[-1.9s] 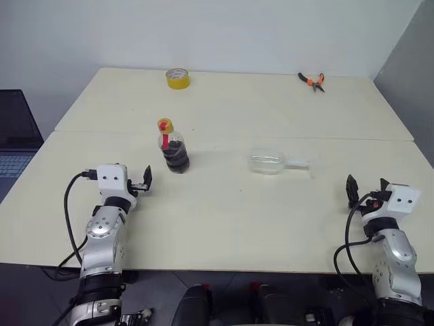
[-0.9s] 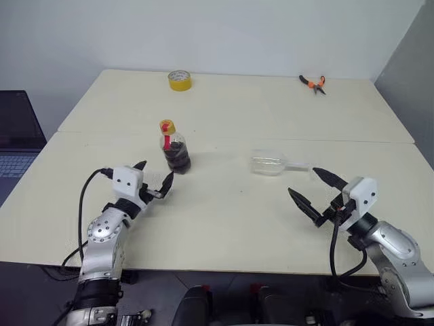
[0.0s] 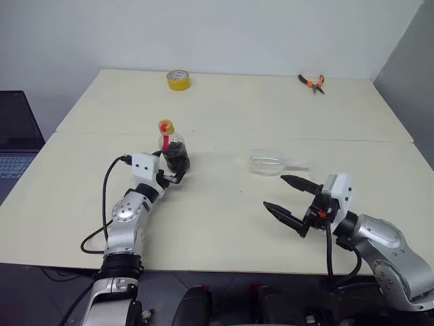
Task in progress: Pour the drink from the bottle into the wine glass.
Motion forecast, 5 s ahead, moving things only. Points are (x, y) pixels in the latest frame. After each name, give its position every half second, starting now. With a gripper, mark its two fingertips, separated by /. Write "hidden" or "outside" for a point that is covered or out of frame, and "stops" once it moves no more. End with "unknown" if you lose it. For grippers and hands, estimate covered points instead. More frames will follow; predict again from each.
plastic bottle of dark drink: (174, 149) (174, 149) (176, 150) (191, 158) (227, 177) (242, 185) (245, 186) stops
yellow bottle cap: (166, 127) (166, 127) (170, 128) (187, 136) (228, 155) (245, 163) (248, 165) stops
left gripper: (161, 151)/(188, 160) (165, 147)/(192, 153) (167, 146)/(192, 151) (186, 153)/(206, 158) (229, 170)/(244, 181) (246, 179)/(259, 192) (248, 179)/(261, 194) stops
right gripper: (263, 202)/(280, 177) (256, 190)/(274, 164) (255, 187)/(273, 162) (253, 185)/(272, 159) (251, 181)/(271, 154) (241, 174)/(262, 148) (241, 172)/(263, 146) (239, 171)/(260, 146) (241, 168)/(254, 151) (242, 165)/(252, 151) (243, 166)/(258, 143)

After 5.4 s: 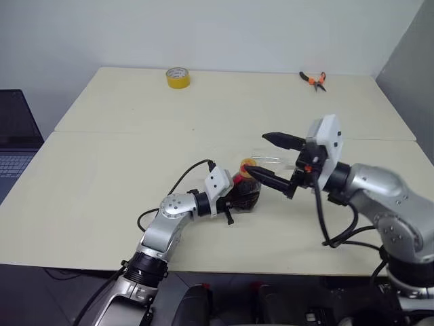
right gripper: (244, 166)/(262, 136) (238, 161)/(258, 142) (238, 162)/(250, 151) (240, 167)/(248, 150) (249, 172)/(258, 146) (257, 182)/(271, 148) (249, 177)/(267, 145) (256, 169)/(277, 142) (253, 176)/(273, 149) (245, 175)/(265, 150) (253, 181)/(270, 154)

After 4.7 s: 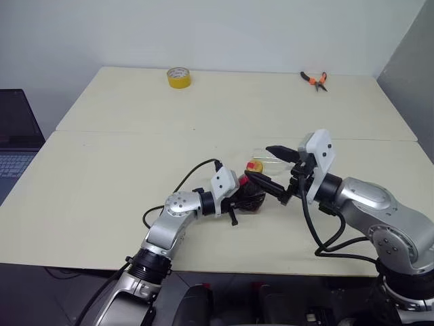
plastic bottle of dark drink: (252, 190) (252, 190) (252, 190) (252, 190) (252, 189) (252, 189) (253, 188) (242, 178) (206, 156) (175, 142) (171, 139)
yellow bottle cap: (254, 168) (254, 169) (254, 169) (253, 163) (266, 157) (330, 189) (335, 206) (333, 209) hidden hidden hidden
left gripper: (255, 181)/(265, 194) (255, 181)/(265, 194) (255, 181)/(265, 194) (255, 181)/(265, 194) (255, 181)/(265, 194) (256, 180)/(266, 193) (256, 179)/(267, 192) (242, 170)/(255, 181) (199, 151)/(217, 156) (164, 140)/(186, 141) (158, 145)/(184, 147)
right gripper: (244, 171)/(266, 148) (258, 187)/(273, 158) (246, 179)/(263, 157) (245, 167)/(255, 156) (258, 160)/(270, 152) (322, 190)/(335, 184) (324, 208)/(345, 200) (298, 207)/(320, 190) (254, 197)/(272, 167) (236, 196)/(250, 164) (238, 196)/(253, 164)

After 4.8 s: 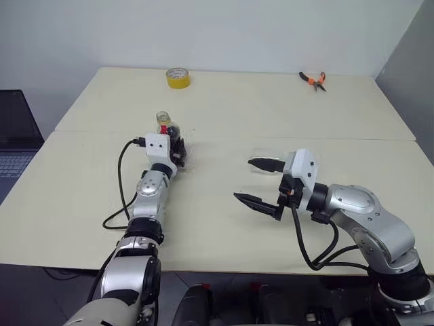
clear wine glass: (280, 162) (280, 162) (280, 162) (280, 162) (279, 160) (281, 153) (248, 141) (239, 153) (244, 155) (249, 156) (251, 156)
left gripper: (159, 138)/(183, 139) (156, 156)/(186, 159) (189, 161)/(212, 176) (218, 158)/(233, 186) (223, 160)/(238, 187) (222, 166)/(237, 193) (197, 164)/(210, 189) (198, 164)/(210, 190) (199, 162)/(212, 189) stops
right gripper: (233, 194)/(248, 162) (246, 199)/(262, 168) (268, 185)/(282, 156) (286, 173)/(298, 145) (290, 168)/(295, 152) (295, 157)/(298, 148) (246, 158)/(256, 156) (235, 168)/(245, 166) (237, 176)/(253, 166) (238, 181)/(259, 165) (240, 183)/(260, 167)

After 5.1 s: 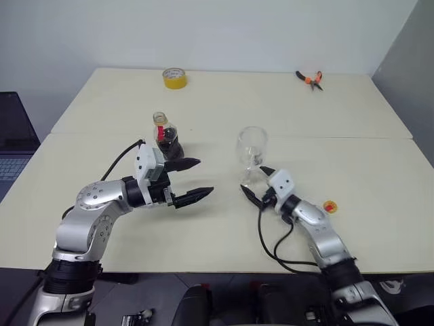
plastic bottle of dark drink: (167, 139) (166, 140) (167, 139) (171, 139) (172, 139) (196, 127) (220, 115) (229, 114) (229, 111) (229, 106) (229, 101)
left gripper: (201, 161)/(214, 187) (180, 160)/(201, 179) (151, 151)/(180, 158) (151, 143)/(181, 145) (155, 138)/(182, 141) (184, 123)/(204, 130) (213, 109)/(227, 119) (228, 109)/(232, 109) (230, 110)/(230, 102) (229, 106)/(232, 98) (228, 103)/(233, 95)
right gripper: (240, 184)/(260, 167) (258, 204)/(277, 178) (258, 195)/(276, 165) (253, 196)/(269, 165) (252, 198)/(269, 167) (254, 185)/(275, 156) (257, 171)/(282, 145) (256, 160)/(283, 136) (254, 158)/(282, 134) stops

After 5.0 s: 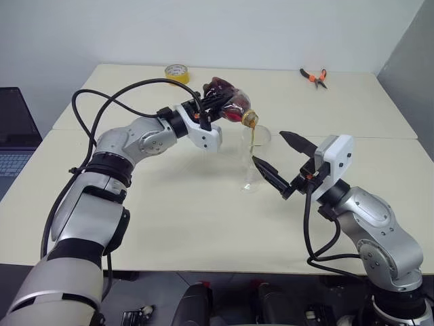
plastic bottle of dark drink: (229, 101) (229, 99) (228, 97) (227, 94) (227, 91) (228, 94) (230, 100) (208, 97) (177, 125) (168, 133) (167, 134)
left gripper: (228, 103)/(233, 95) (228, 101)/(234, 93) (226, 99)/(231, 90) (225, 96)/(231, 87) (225, 94)/(231, 84) (225, 96)/(231, 87) (227, 102)/(230, 93) (199, 96)/(214, 98) (165, 123)/(185, 126) (152, 135)/(175, 137) (147, 142)/(175, 145)
right gripper: (252, 156)/(279, 132) (252, 156)/(279, 132) (252, 157)/(279, 132) (250, 159)/(276, 134) (250, 160)/(276, 134) (250, 161)/(275, 135) (250, 163)/(275, 136) (243, 171)/(267, 141) (240, 171)/(262, 141) (249, 170)/(272, 143) (263, 169)/(287, 150)

